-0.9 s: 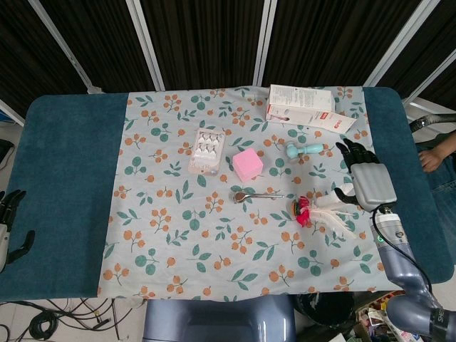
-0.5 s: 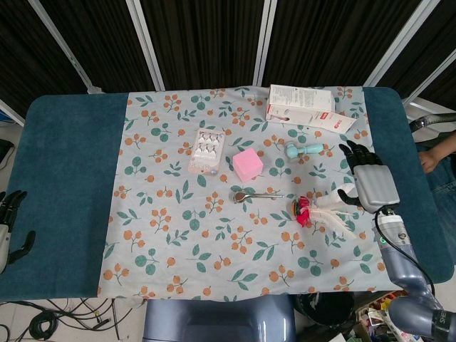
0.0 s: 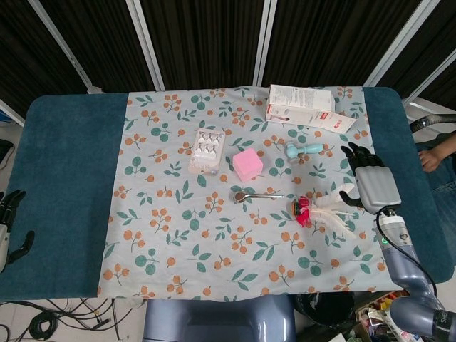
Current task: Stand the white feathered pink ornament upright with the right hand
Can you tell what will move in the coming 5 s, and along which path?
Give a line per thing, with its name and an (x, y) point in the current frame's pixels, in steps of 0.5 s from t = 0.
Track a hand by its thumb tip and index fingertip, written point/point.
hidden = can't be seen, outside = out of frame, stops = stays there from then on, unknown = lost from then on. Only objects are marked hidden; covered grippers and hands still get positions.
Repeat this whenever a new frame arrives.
white feathered pink shuttlecock ornament: (322, 211) (322, 211) (322, 211) (322, 211) (322, 211) (323, 209) (322, 207) (317, 205) (306, 206) (294, 212) (289, 212)
right robot hand: (341, 192)/(342, 147) (339, 204)/(338, 168) (340, 209)/(339, 186) (345, 208)/(345, 196) (344, 208)/(345, 200) (344, 206)/(344, 202) (340, 205)/(340, 202) (328, 201)/(329, 198) (311, 201)/(311, 197) (296, 210)/(291, 199) (300, 215)/(289, 174)

